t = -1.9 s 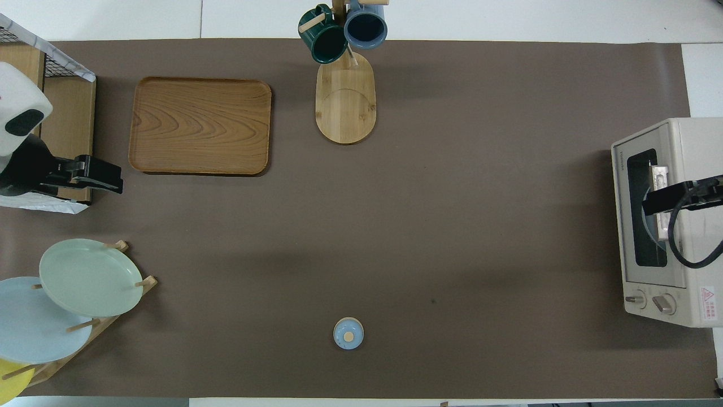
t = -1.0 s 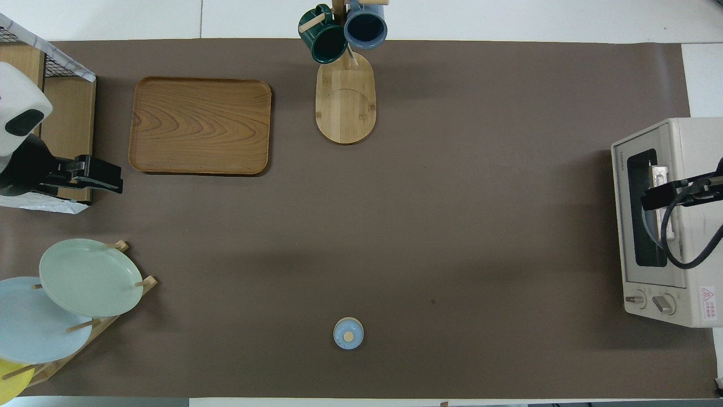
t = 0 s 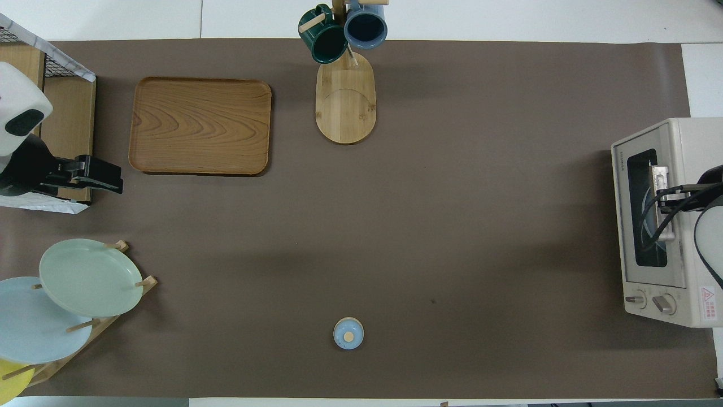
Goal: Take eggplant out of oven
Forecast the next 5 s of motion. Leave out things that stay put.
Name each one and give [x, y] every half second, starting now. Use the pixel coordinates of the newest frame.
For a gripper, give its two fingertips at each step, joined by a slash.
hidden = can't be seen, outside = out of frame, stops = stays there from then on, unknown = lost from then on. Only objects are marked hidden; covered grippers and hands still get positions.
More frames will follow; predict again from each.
toaster oven door: [648, 206] [643, 206] [619, 207] [592, 211] [586, 213] stops
light blue plate: [682, 214] [682, 214] hidden hidden [682, 214] [682, 214] hidden hidden hidden hidden [442, 217]
robot's right gripper: [665, 209]/[665, 209] [659, 208]/[659, 208] [608, 209]/[607, 209] [548, 211]/[548, 211] [539, 212]/[539, 212] [521, 205]/[520, 205] [590, 202]/[564, 203] [610, 211]/[587, 211] [596, 213]/[595, 213] [569, 201]/[568, 201] [426, 215]/[425, 215]

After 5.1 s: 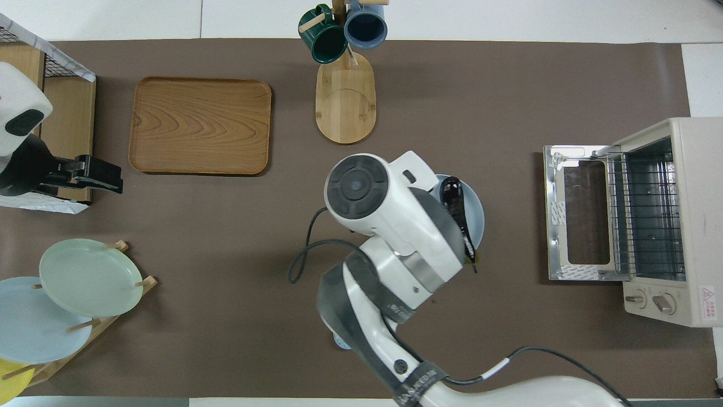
toaster oven door: [586, 213] [586, 213] [586, 213] [586, 213] [586, 213] [586, 213] [586, 213] [587, 212] [605, 209] [642, 206] [648, 206]
light blue plate: [442, 217] [375, 223] [355, 230] stops
dark purple eggplant: [459, 218] [392, 226] [371, 232] hidden [353, 230] [352, 230] [351, 230] [352, 230] [354, 231] [354, 231] [343, 224]
robot's left gripper: [118, 188]/[57, 190] [118, 188]/[57, 190] [118, 188]/[57, 190] [120, 188]/[59, 190] [121, 189]/[59, 190] [162, 191]/[102, 190] [300, 201]/[252, 199] [366, 212]/[327, 209] [369, 215]/[331, 212] [366, 219]/[335, 216] [355, 215]/[339, 214]
robot's right gripper: [396, 221]/[395, 221] [334, 223]/[334, 222] [320, 223]/[314, 222] [374, 198]/[362, 197] [484, 206]/[483, 206] [522, 217]/[522, 217] [538, 219]/[536, 219] [543, 218]/[540, 218] [573, 209]/[570, 209] [652, 203]/[646, 204] [673, 211]/[660, 211]

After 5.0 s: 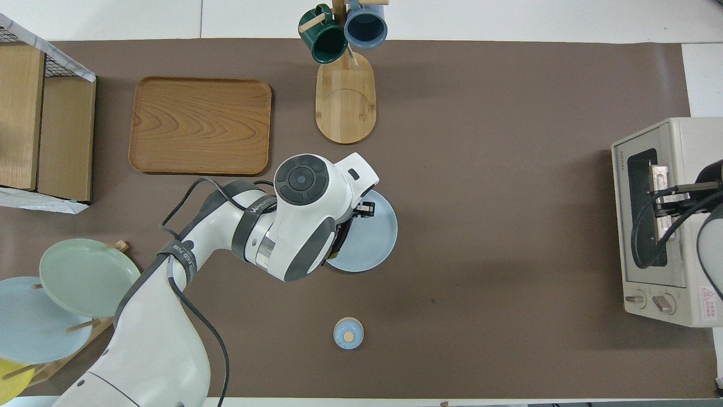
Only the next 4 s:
dark purple eggplant: [342, 224] [283, 169] [219, 135] [202, 125] stops
robot's left gripper: [354, 214]/[338, 212] [295, 156]/[277, 158] [232, 125]/[215, 128] [212, 116]/[196, 117] [209, 116]/[194, 117] [215, 112]/[179, 114] [201, 99]/[159, 104] [162, 127]/[110, 132] [127, 179]/[65, 185]
robot's right gripper: [672, 211]/[657, 212] [679, 213]/[639, 215] [685, 207]/[625, 211] [688, 198]/[627, 202] [689, 197]/[628, 201] [694, 196]/[633, 199] [704, 195]/[642, 198] stops

